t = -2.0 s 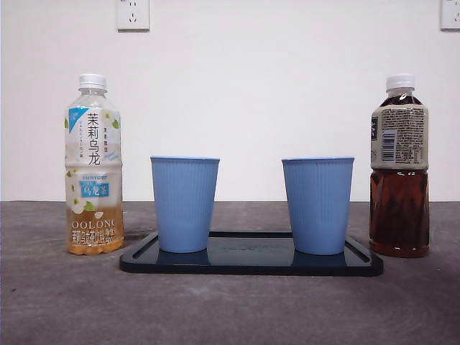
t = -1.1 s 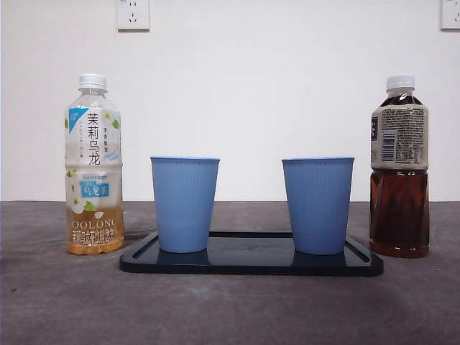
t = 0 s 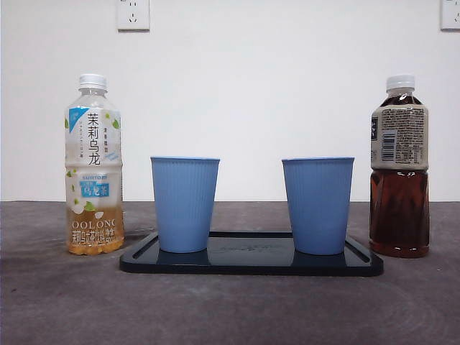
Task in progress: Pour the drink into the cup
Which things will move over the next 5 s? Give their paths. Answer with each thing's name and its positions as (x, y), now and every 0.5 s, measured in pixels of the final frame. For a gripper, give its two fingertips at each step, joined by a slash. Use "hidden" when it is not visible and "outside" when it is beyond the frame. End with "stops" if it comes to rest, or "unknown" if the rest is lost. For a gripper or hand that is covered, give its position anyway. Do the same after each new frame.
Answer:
dark tea bottle: (400, 167) (400, 167) (400, 167) (400, 167) (400, 167) (403, 167) (414, 155) (420, 110) (425, 98) (424, 97) (419, 95)
right gripper: outside outside (414, 153)/(459, 165) (382, 174)/(441, 187) (370, 190)/(429, 201) (371, 193)/(422, 201) (393, 182)/(434, 183) (425, 139)/(453, 135) (453, 127)/(459, 120) (459, 118)/(459, 111) (456, 114)/(459, 107)

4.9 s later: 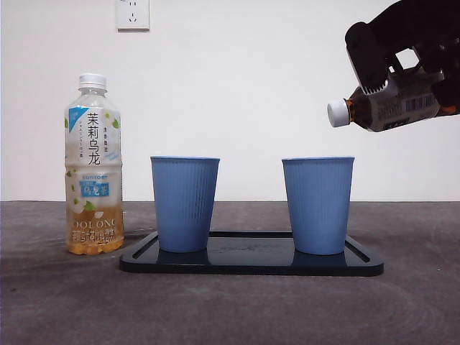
dark tea bottle: (420, 96) (415, 93) (397, 83) (403, 136) (395, 168) (396, 168) (400, 167) stops
left gripper: outside outside (27, 7)/(0, 37) (14, 29)/(0, 59) (12, 33)/(0, 63) (11, 34)/(0, 64) (28, 6)/(0, 42) (74, 82)/(13, 110) (96, 176)/(31, 183) (121, 190)/(61, 195) (117, 191)/(72, 195)
right gripper: (457, 114)/(459, 107) (449, 115)/(459, 108) (382, 114)/(421, 100) (379, 164)/(423, 163) (371, 193)/(415, 193) (365, 196)/(420, 196) (382, 197)/(435, 198) (412, 182)/(459, 187) outside outside outside

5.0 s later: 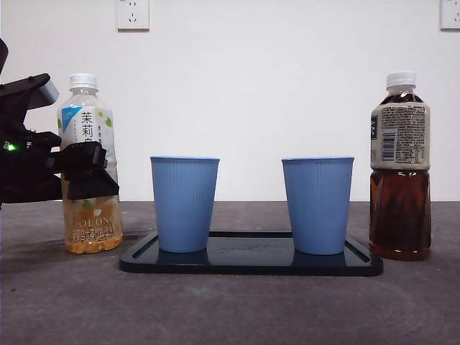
light oolong tea bottle: (88, 165) (72, 166) (68, 128) (64, 105) (66, 108) (79, 107) (86, 109) (87, 111) (84, 93) (78, 90) (79, 108)
left gripper: (118, 190)/(73, 195) (93, 197)/(50, 191) (62, 160)/(32, 153) (40, 138)/(19, 133) (35, 137)/(16, 132) (47, 133)/(24, 130) (56, 133)/(29, 131) (56, 136)/(29, 134) (72, 126)/(44, 119) (97, 123)/(54, 118) (108, 139)/(62, 142)

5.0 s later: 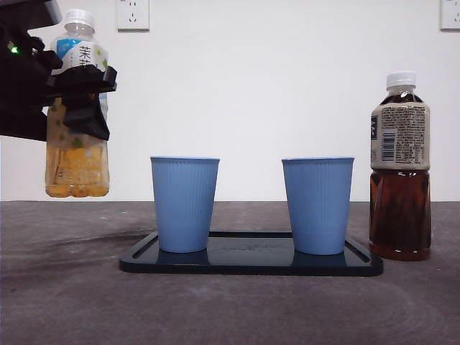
light oolong tea bottle: (78, 107) (91, 141) (97, 161) (98, 166) stops
left gripper: (108, 137)/(61, 141) (120, 169)/(73, 172) (124, 189)/(78, 191) (127, 193)/(75, 196) (122, 208)/(62, 210) (101, 191)/(34, 192) (68, 142)/(1, 150) (36, 63)/(0, 84) (16, 40)/(0, 66) (8, 46)/(0, 71) outside

